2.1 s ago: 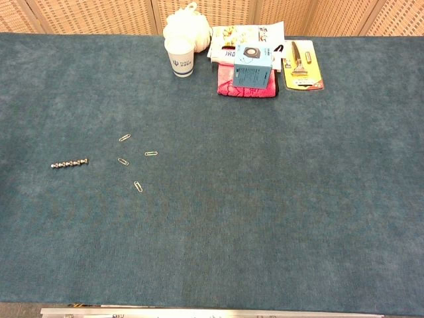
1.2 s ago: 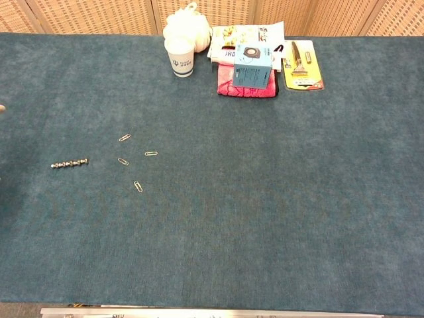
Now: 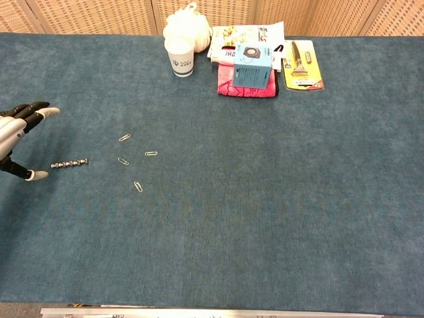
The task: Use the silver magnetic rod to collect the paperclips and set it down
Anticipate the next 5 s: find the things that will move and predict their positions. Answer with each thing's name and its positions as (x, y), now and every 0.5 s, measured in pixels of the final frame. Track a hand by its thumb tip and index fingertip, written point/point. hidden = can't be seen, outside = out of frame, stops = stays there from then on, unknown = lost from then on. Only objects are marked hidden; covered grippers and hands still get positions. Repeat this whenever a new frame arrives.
five-fingered robot hand: (48, 174)/(60, 111) (53, 171)/(64, 109) (62, 171)/(73, 111) (62, 168)/(73, 110) (62, 165)/(70, 108) (62, 168)/(74, 114) (57, 174)/(70, 135) (55, 167)/(61, 151) (54, 164)/(57, 155) (56, 163)/(59, 154) (59, 164)/(59, 155)

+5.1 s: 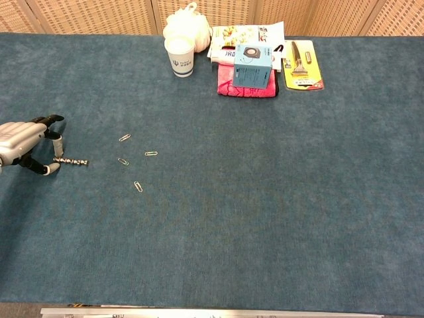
silver magnetic rod: (71, 161) (72, 158) (71, 156) (73, 154) (76, 154) (78, 151) (82, 147) (89, 143) (99, 140) (106, 140) (109, 150)
metal paperclip: (125, 138) (125, 138) (125, 138) (125, 138) (125, 138) (125, 138) (125, 138) (125, 138) (122, 137) (124, 137) (128, 146)
five-fingered robot hand: (60, 164)/(60, 156) (60, 164)/(56, 158) (59, 161)/(55, 156) (60, 159)/(56, 154) (63, 157)/(59, 152) (64, 154)/(61, 149) (69, 150)/(66, 144) (77, 146)/(74, 139) (88, 143)/(85, 137) (95, 144)/(92, 138) (97, 154)/(94, 147)

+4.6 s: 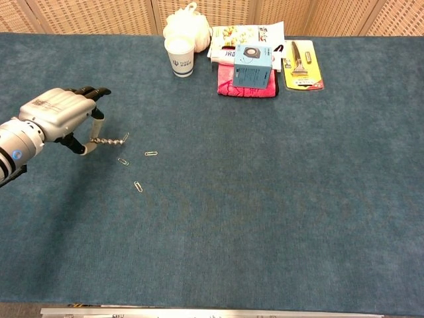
silver magnetic rod: (107, 141) (109, 152) (111, 159) (114, 158) (119, 154) (127, 153) (134, 154) (136, 153) (127, 148) (80, 149) (46, 165)
metal paperclip: (125, 137) (129, 148) (131, 155) (133, 154) (138, 150) (146, 149) (152, 150) (154, 149) (146, 144) (100, 142) (66, 165)
metal paperclip: (123, 161) (123, 161) (123, 161) (125, 159) (131, 155) (139, 154) (145, 155) (148, 154) (140, 149) (95, 148) (61, 167)
metal paperclip: (151, 154) (151, 154) (151, 154) (151, 154) (151, 154) (151, 154) (151, 154) (150, 152) (139, 146) (94, 145) (59, 164)
five-fingered robot hand: (96, 144)/(93, 138) (98, 156)/(95, 149) (100, 163)/(97, 156) (103, 162)/(100, 155) (108, 158)/(105, 151) (117, 156)/(114, 150) (123, 157)/(121, 151) (125, 157)/(123, 151) (116, 152)/(113, 146) (68, 154)/(65, 147) (34, 167)/(31, 160)

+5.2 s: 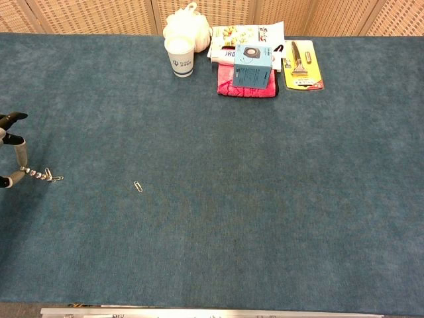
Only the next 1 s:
silver magnetic rod: (36, 174) (28, 192) (26, 193)
metal paperclip: (57, 179) (46, 180) (43, 179)
metal paperclip: (51, 179) (45, 180) (42, 180)
metal paperclip: (48, 174) (40, 174) (38, 175)
five-fingered robot hand: (25, 173)/(23, 166) (0, 184)/(9, 134) outside

